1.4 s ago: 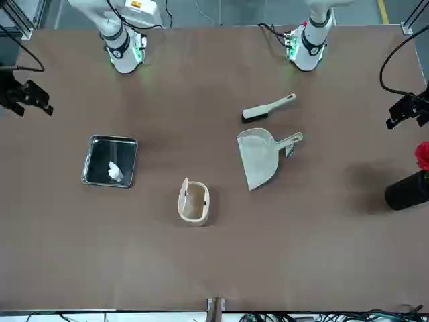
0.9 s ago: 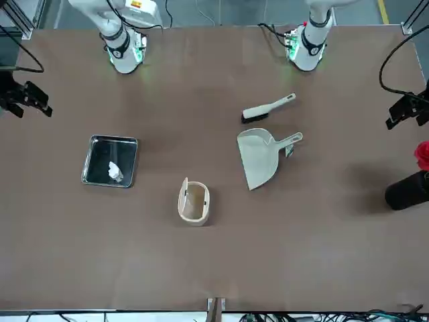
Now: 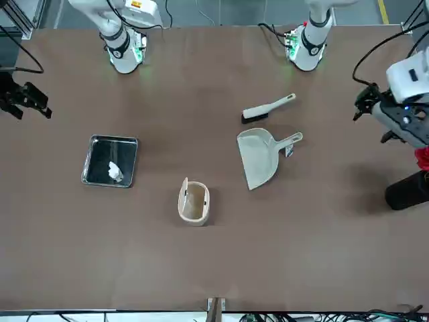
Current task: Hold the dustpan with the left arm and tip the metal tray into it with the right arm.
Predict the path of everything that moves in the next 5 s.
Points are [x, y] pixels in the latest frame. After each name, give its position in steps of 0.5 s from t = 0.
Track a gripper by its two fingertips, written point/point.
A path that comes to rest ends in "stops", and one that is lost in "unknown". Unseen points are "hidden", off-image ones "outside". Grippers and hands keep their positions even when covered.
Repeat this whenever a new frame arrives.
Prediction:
left gripper: [50, 117]/[20, 118] [46, 118]/[17, 118] [43, 118]/[14, 118] [41, 121]/[13, 120] [44, 136]/[17, 134] [52, 148]/[27, 146] [61, 158]/[40, 158] [70, 166]/[52, 166] [81, 164]/[64, 164] [89, 161]/[75, 162] [90, 160]/[85, 162]
right gripper: [355, 119]/[382, 142] [335, 130]/[357, 148] [316, 140]/[333, 154] [300, 148]/[312, 158] [294, 142]/[306, 152] [292, 141]/[304, 151] [292, 142]/[303, 152] [291, 143]/[302, 152] [293, 142]/[301, 149] stops

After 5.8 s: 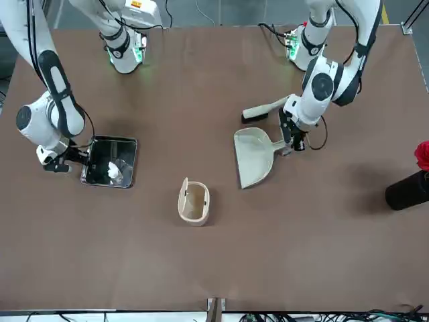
pale green dustpan: [257, 154] [243, 147] [229, 141] [216, 138] [209, 141] [205, 143] stops
metal tray: [109, 162] [113, 163] [117, 166] [124, 163] [149, 140] [166, 123] [169, 117] [172, 114] [173, 118] [175, 121] [175, 124]
crumpled white paper: [115, 172] [118, 173] [122, 177] [132, 176] [165, 155] [186, 141] [188, 138] [191, 135] [194, 133] [197, 131] [201, 132]
left gripper: [90, 161]/[88, 163] [93, 162]/[91, 164] [95, 164]/[93, 166] [102, 160]/[100, 162] [127, 134]/[125, 136] [147, 113]/[145, 116] [157, 102]/[154, 104] [164, 95]/[161, 97] [165, 95]/[162, 96] stops
right gripper: [291, 143]/[296, 149] [276, 138]/[280, 144] [261, 130]/[265, 136] [247, 125]/[252, 131] [241, 128]/[245, 134] [236, 129]/[241, 136] stops

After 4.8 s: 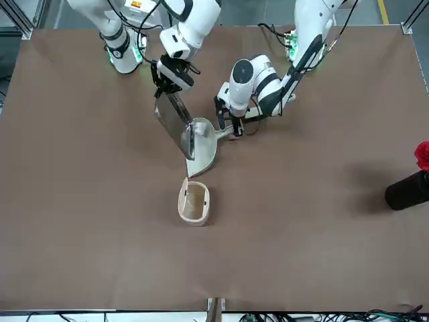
pale green dustpan: [204, 144] [204, 145] [205, 145] [208, 142] [214, 140] [226, 149] [240, 164] [238, 173] [232, 184] [235, 187] [234, 189]
metal tray: [176, 123] [174, 126] [163, 128] [140, 131] [113, 134] [100, 137] [98, 143] [103, 145] [109, 150] stops
crumpled white paper: [199, 130] [204, 135] [207, 137] [210, 135] [217, 131] [229, 138] [242, 151] [240, 159] [232, 167] [232, 169] [227, 172]
left gripper: [168, 95]/[165, 96] [167, 99]/[163, 99] [153, 104]/[150, 105] [123, 112]/[120, 114] [84, 120]/[82, 123] [69, 129]/[67, 132] [72, 140]/[70, 142] [80, 144]/[78, 147] [88, 148]/[86, 151] stops
right gripper: [235, 129]/[239, 135] [235, 129]/[239, 136] [236, 128]/[240, 134] [240, 124]/[243, 130] [250, 119]/[253, 126] [267, 122]/[270, 129] [286, 130]/[290, 138] [283, 137]/[287, 145] [272, 144]/[276, 152] [271, 145]/[275, 152] [267, 146]/[271, 153]

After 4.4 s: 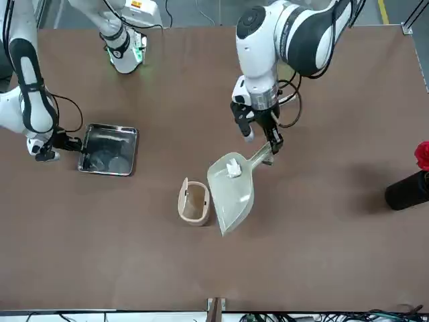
pale green dustpan: [235, 187] [234, 188] [233, 190] [230, 194] [225, 197] [222, 199] [221, 197] [220, 192] [221, 192] [225, 199] [221, 203]
crumpled white paper: [233, 168] [228, 172] [223, 175] [217, 179] [212, 183] [209, 186] [207, 184] [205, 180] [205, 180] [208, 187] [205, 193]
left gripper: [87, 149]/[85, 152] [87, 150]/[84, 152] [87, 151]/[82, 153] [80, 156]/[70, 159] [68, 154]/[53, 158] [51, 143]/[33, 146] [43, 129]/[17, 129] [36, 113]/[7, 112] [32, 103]/[5, 103] [30, 100]/[4, 101] [26, 95]/[2, 96]
right gripper: [272, 145]/[276, 152] [268, 145]/[272, 153] [264, 146]/[268, 154] [261, 148]/[265, 156] [253, 149]/[258, 157] [248, 150]/[253, 158] [246, 149]/[251, 156] [245, 146]/[250, 154] [246, 146]/[251, 154] [250, 150]/[255, 158] [248, 152]/[253, 160]

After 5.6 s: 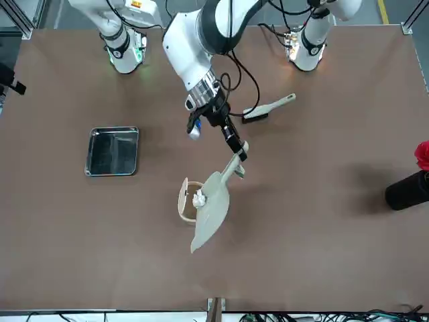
pale green dustpan: [215, 203] [214, 203] [217, 197] [223, 188] [239, 191] [247, 185] [253, 174] [258, 162] [262, 155] stops
crumpled white paper: [198, 199] [192, 207] hidden [198, 202] stops
left gripper: [23, 93]/[1, 93] [29, 94]/[2, 95] [31, 99]/[2, 98] [36, 109]/[6, 105] [43, 111]/[14, 109] [45, 112]/[16, 110] [47, 114]/[18, 112] [50, 115]/[19, 114] [49, 118]/[18, 117] stops
right gripper: [239, 153]/[244, 160] [237, 152]/[243, 160] [241, 144]/[245, 152] [254, 137]/[258, 144] [276, 146]/[280, 154] [288, 152]/[292, 160] [292, 149]/[295, 158] [296, 147]/[298, 156] [298, 145]/[300, 153] stops

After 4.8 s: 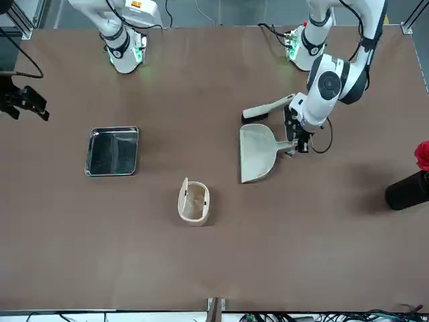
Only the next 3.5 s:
right gripper: [297, 142]/[300, 150] [298, 142]/[302, 151] [295, 144]/[302, 154] [304, 142]/[313, 156] [326, 133]/[347, 140] [358, 122]/[388, 123] [363, 115]/[395, 115] [359, 120]/[390, 119]

